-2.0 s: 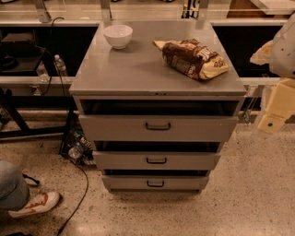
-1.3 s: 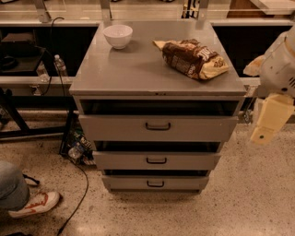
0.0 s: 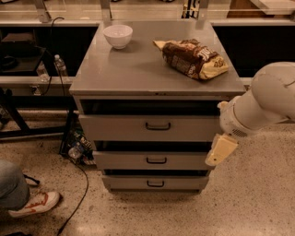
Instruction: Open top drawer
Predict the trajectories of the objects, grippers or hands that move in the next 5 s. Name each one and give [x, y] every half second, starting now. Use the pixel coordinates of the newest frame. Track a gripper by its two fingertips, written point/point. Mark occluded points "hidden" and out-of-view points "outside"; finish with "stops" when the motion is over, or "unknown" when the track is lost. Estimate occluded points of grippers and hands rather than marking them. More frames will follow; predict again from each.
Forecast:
gray drawer with black handle: [158, 121] [158, 121] [158, 121] [158, 121] [158, 121] [158, 121] [158, 122] [159, 127] [159, 129] [159, 130] [158, 134]
robot gripper with yellow fingers: [209, 164]/[218, 106] [206, 165]/[214, 107] [202, 167]/[205, 112] [200, 163]/[203, 111] [196, 156]/[200, 108] [193, 150]/[196, 109] [193, 142]/[195, 115] [198, 138]/[199, 124] [198, 144]/[198, 129] [198, 146]/[199, 131] [200, 152]/[200, 138]

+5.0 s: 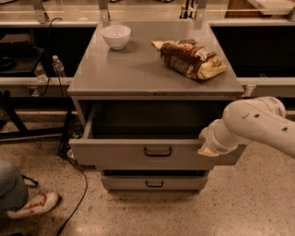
robot gripper with yellow fingers: [200, 152]/[200, 138] [201, 149]/[201, 136] [201, 149]/[201, 136] [201, 149]/[201, 136] [201, 149]/[201, 136] [201, 149]/[201, 136] [200, 159]/[201, 136] [203, 173]/[203, 127] [203, 175]/[203, 122] [203, 172]/[203, 131] [206, 174]/[207, 146]

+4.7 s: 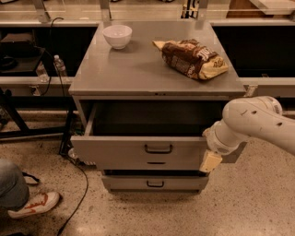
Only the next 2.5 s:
gray drawer with black handle: [159, 133] [159, 141] [159, 147] stops
robot gripper with yellow fingers: [203, 171]/[203, 134] [208, 175]/[208, 151] [210, 180]/[212, 160] [210, 181]/[212, 162] [213, 188]/[215, 157] [217, 196]/[219, 148]

